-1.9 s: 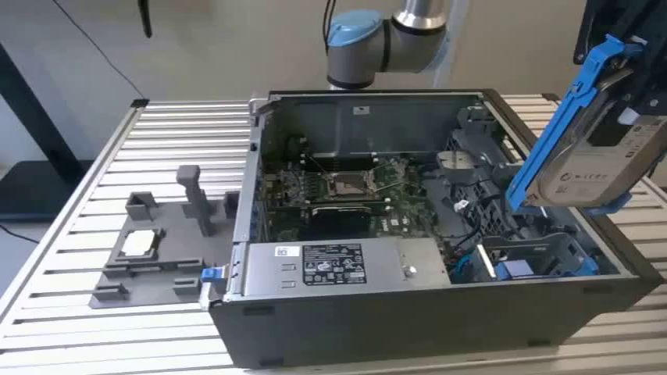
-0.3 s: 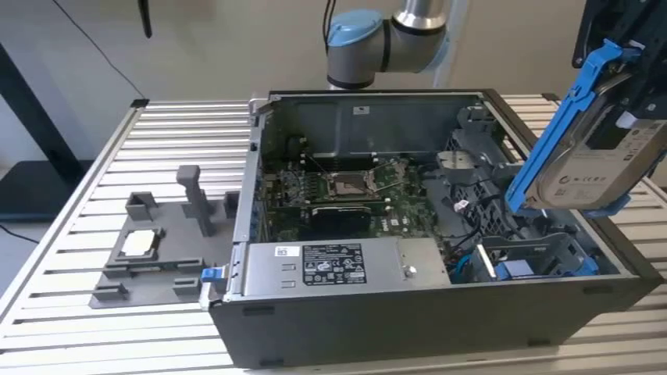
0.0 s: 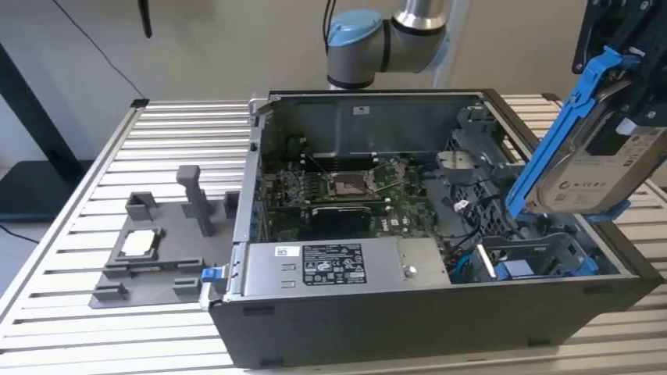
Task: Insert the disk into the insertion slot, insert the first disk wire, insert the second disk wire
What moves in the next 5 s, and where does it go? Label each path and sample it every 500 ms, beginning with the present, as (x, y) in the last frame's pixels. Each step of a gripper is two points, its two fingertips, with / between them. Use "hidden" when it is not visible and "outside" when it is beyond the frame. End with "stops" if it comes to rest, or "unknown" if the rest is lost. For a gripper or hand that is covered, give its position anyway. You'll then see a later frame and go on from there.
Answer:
hard disk in blue caddy: (595, 149) (591, 160) (587, 167) (584, 174) (580, 180) (575, 186) (572, 192) (569, 197) (567, 200) (565, 202) (562, 205)
gripper: (581, 138)/(599, 154) (577, 146)/(594, 162) (573, 153)/(590, 169) (569, 159)/(586, 175) (565, 165)/(582, 181) (562, 171)/(578, 188) (558, 178)/(574, 194) (555, 184)/(571, 201) (554, 187)/(569, 204) (552, 189)/(566, 205) (549, 189)/(563, 205)

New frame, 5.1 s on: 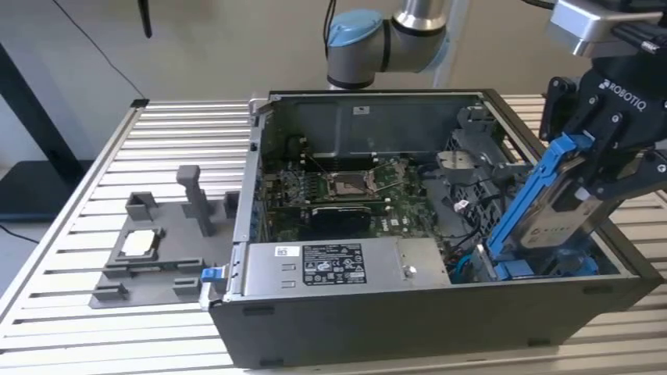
gripper: (548, 189)/(562, 206) (544, 193)/(557, 209) (541, 196)/(555, 213) (539, 201)/(552, 218) (538, 202)/(551, 219) (536, 201)/(548, 218) (536, 199)/(548, 216) (537, 203)/(549, 220) stops

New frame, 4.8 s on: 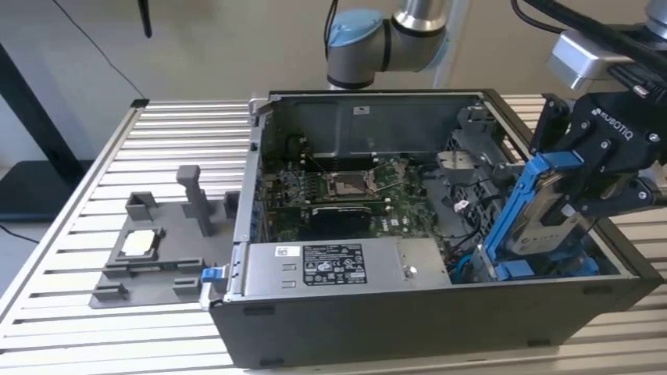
gripper: (537, 204)/(549, 221) (535, 200)/(552, 223) (537, 197)/(554, 220) (542, 189)/(559, 212) (543, 191)/(558, 211) (544, 193)/(556, 209) (541, 190)/(553, 207) (540, 186)/(552, 202) (542, 182)/(554, 199) (553, 182)/(565, 198) (551, 181)/(564, 198)

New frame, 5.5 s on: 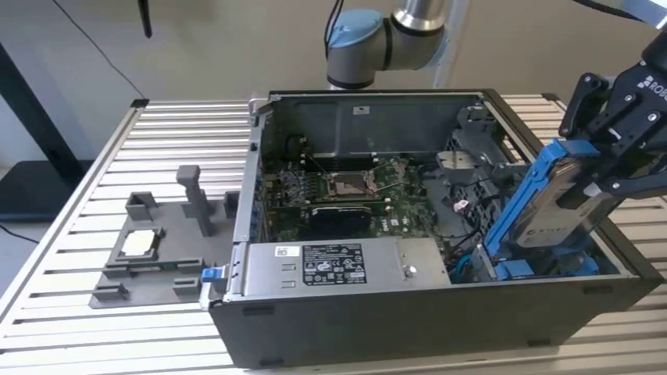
hard disk in blue caddy: (558, 207) (557, 211) (556, 215) (554, 217) (548, 233) (548, 233) (548, 235) (548, 236) (544, 236) (539, 241) (533, 249)
gripper: (552, 185)/(564, 201) (551, 189)/(563, 206) (547, 195)/(559, 211) (546, 197)/(558, 213) (545, 195)/(560, 215) (545, 194)/(561, 216) (544, 193)/(561, 217) (543, 189)/(565, 220) (543, 188)/(566, 221) (545, 194)/(561, 216) (545, 194)/(561, 215)

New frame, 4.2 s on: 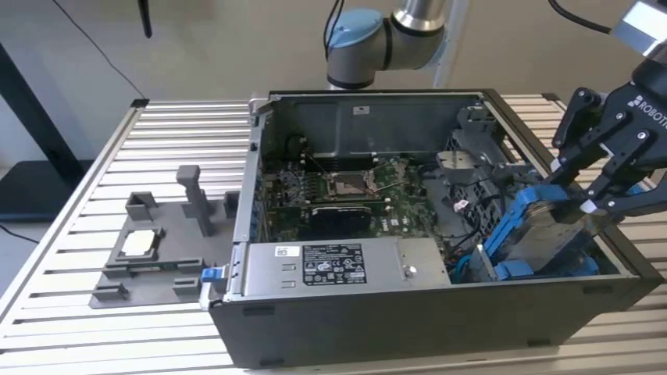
hard disk in blue caddy: (543, 235) (537, 244) (531, 253) (525, 261) (519, 270) stops
gripper: (544, 192)/(563, 218) (545, 194)/(561, 216) (546, 193)/(562, 214) (555, 193)/(571, 215) (559, 191)/(575, 211) (559, 186)/(575, 207) (555, 181)/(570, 200) stops

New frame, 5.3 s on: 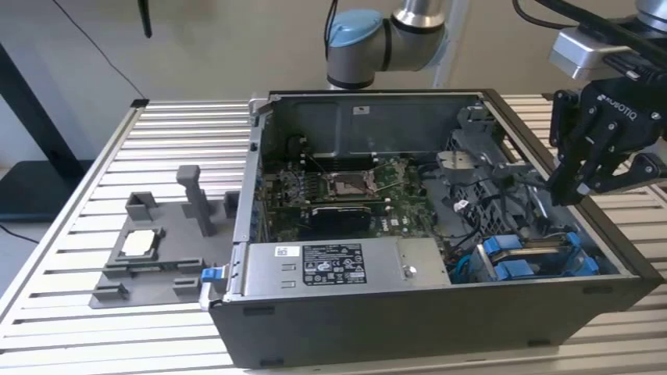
gripper: (554, 187)/(567, 202) (558, 192)/(563, 198) (558, 192)/(564, 198) (558, 192)/(564, 198) (556, 193)/(562, 200) (550, 196)/(555, 203) (548, 202)/(553, 208) (552, 210)/(558, 216) (560, 213)/(565, 220) stops

